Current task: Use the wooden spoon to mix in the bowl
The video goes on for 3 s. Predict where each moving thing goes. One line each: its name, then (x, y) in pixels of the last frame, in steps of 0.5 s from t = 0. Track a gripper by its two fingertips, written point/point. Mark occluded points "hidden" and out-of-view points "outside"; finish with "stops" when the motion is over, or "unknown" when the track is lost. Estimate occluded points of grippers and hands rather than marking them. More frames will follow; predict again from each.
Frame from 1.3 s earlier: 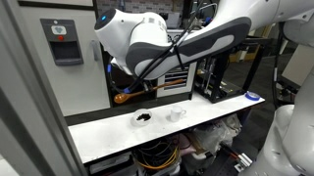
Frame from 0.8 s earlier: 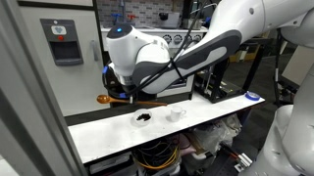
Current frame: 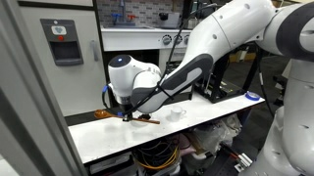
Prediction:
wooden spoon: (126, 118) (125, 122) (123, 126) (122, 131) (120, 134) stops
gripper: (130, 117)/(129, 119) (129, 121)/(128, 124) (127, 125)/(126, 127) (124, 128)/(124, 130) (122, 125)/(121, 135) (122, 120)/(120, 134) (136, 106)/(132, 121)

